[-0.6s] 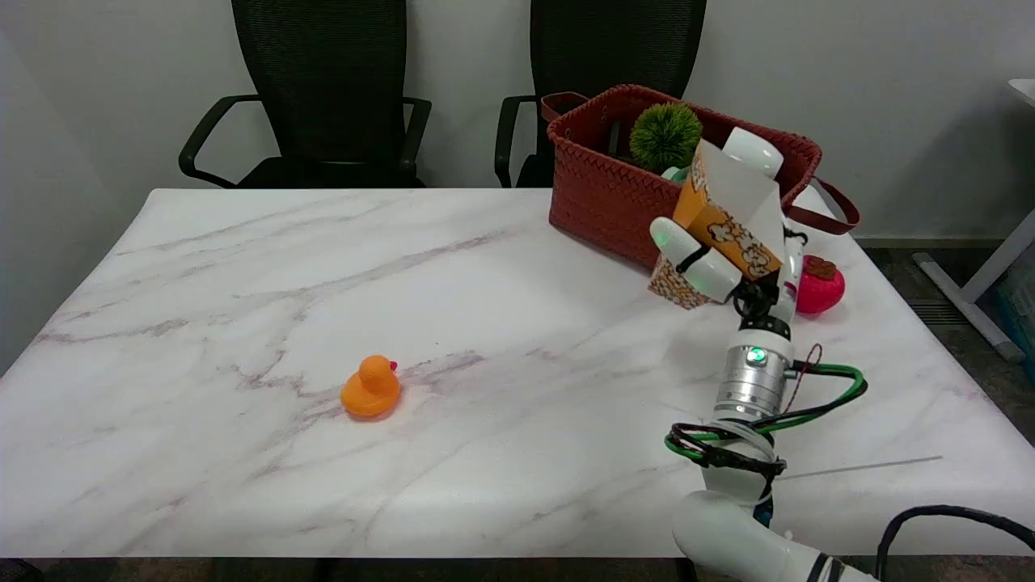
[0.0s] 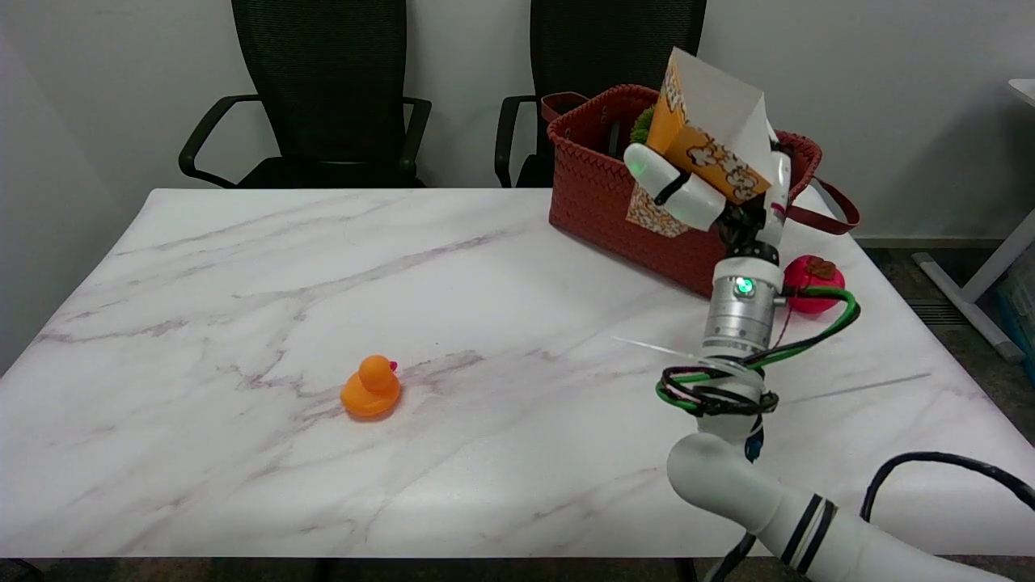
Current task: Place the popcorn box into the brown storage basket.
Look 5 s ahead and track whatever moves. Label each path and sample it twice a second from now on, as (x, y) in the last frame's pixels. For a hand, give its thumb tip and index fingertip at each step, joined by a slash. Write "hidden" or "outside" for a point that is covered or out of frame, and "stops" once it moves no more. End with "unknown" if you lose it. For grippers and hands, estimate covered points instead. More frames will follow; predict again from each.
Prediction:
orange popcorn box: (700, 142) (701, 96) (702, 50) (670, 29) (624, 50) (614, 79) (615, 99) (606, 112) (595, 116) stops
white five-fingered robot hand: (632, 154)/(726, 107) (635, 103)/(725, 55) (637, 52)/(724, 3) (605, 36)/(688, 1) (564, 65)/(636, 3) (564, 94)/(628, 27) (566, 115)/(635, 41) (556, 133)/(656, 18) (543, 129)/(647, 10) (568, 132)/(682, 11) (593, 136)/(717, 12)

